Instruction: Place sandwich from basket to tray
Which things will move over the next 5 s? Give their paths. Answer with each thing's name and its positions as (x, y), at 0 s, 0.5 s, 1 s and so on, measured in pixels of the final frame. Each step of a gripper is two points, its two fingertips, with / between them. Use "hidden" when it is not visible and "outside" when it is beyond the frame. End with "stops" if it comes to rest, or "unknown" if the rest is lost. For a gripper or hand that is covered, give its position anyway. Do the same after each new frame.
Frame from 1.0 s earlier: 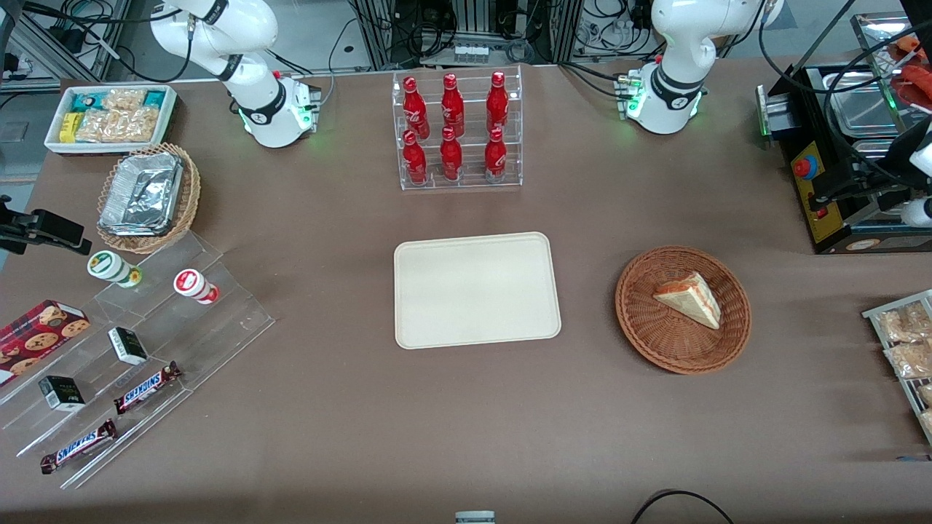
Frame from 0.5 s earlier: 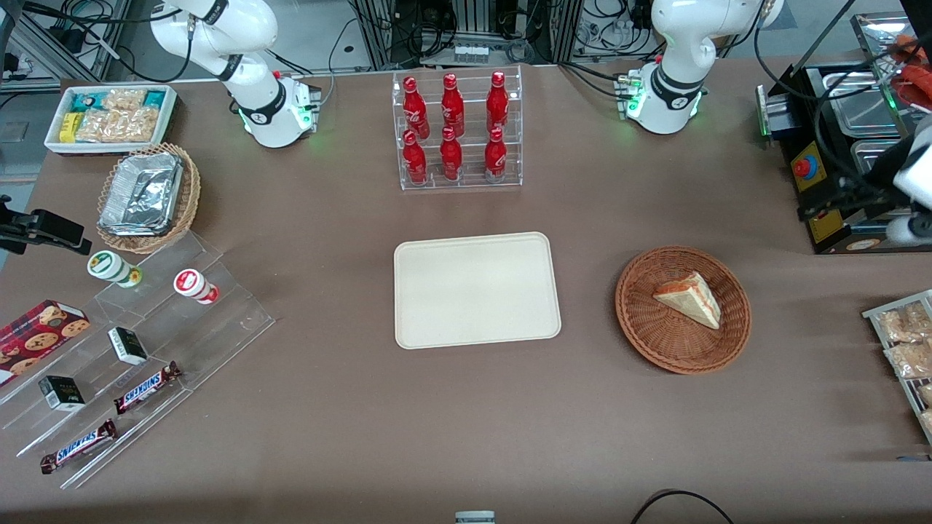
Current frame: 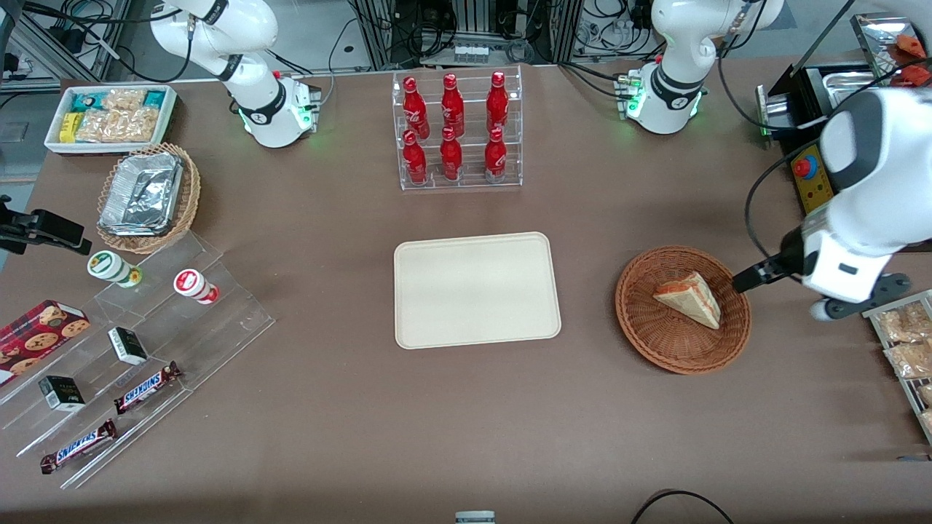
triangular sandwich: (690, 298) (690, 298) (690, 298) (690, 298) (685, 297) (666, 290) (573, 283) (499, 279) (477, 279) stops
gripper: (736, 288)/(779, 269) (714, 303)/(732, 270) (701, 303)/(713, 269) (692, 311)/(702, 278) (691, 304)/(696, 289) (688, 285)/(692, 279) (556, 264)/(563, 260) (485, 255)/(491, 254) (470, 266)/(476, 265) (460, 271)/(484, 267) (485, 264)/(529, 250)

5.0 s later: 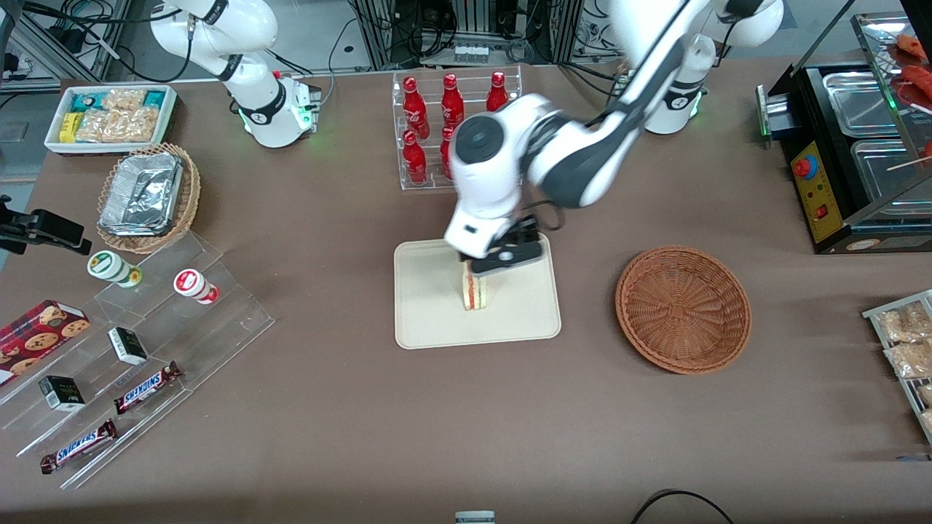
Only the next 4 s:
gripper: (479, 263)/(522, 251) (616, 260)/(664, 239) (728, 226)/(780, 211) (749, 225)/(805, 216) (774, 231)/(832, 226) (776, 242)/(835, 238) (778, 251)/(836, 247) stops

